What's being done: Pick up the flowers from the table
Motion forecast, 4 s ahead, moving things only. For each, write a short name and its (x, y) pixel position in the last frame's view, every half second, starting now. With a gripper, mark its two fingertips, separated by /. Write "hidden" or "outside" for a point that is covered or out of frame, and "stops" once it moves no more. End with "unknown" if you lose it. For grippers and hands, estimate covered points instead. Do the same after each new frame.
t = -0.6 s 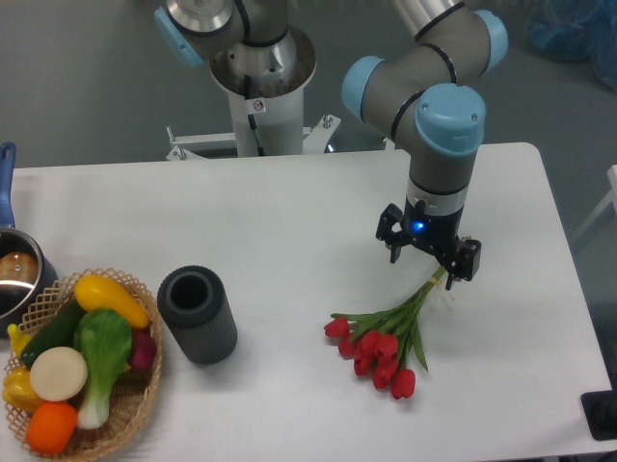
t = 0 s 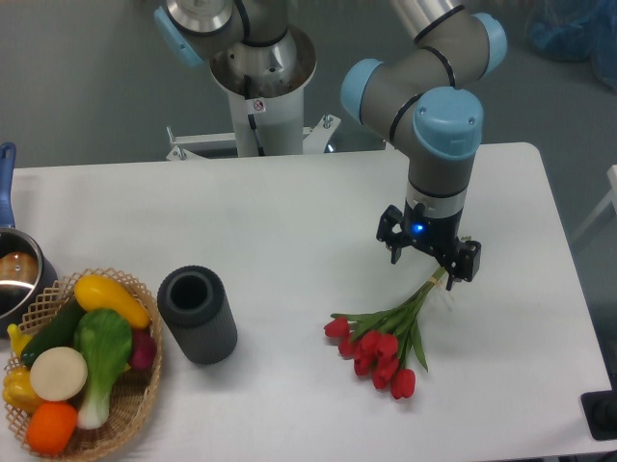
bunch of red tulips: (391, 330) (391, 330) (391, 330) (391, 330) (391, 330) (392, 330) (394, 327) (403, 319) (411, 314)
black robot gripper: (393, 263)/(449, 290) (387, 268)/(443, 292) (381, 273)/(436, 294) (378, 285)/(432, 306) (379, 303)/(431, 324) (386, 313)/(414, 324) (393, 314)/(407, 320) (405, 306)/(419, 310) (416, 301)/(430, 306)

